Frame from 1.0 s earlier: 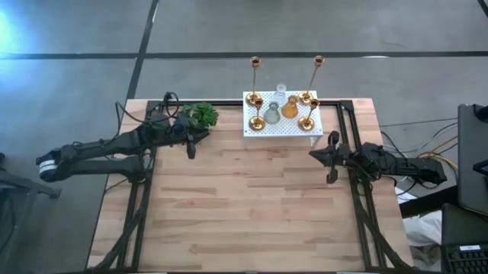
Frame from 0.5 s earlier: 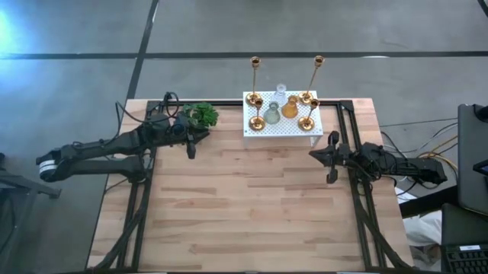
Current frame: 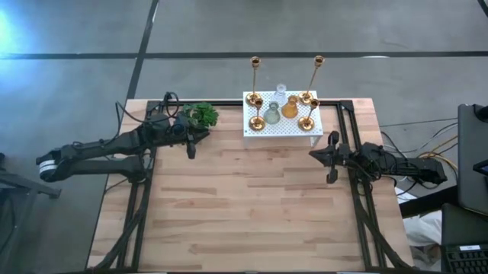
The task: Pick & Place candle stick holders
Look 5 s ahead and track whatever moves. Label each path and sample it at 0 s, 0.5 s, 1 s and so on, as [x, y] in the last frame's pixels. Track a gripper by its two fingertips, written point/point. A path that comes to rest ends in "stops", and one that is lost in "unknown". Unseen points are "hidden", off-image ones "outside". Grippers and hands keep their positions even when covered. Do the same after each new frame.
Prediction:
robot's left gripper: [208, 130]/[209, 133] [202, 129]/[203, 133] [189, 147]/[189, 151] [194, 158]/[194, 162] stops

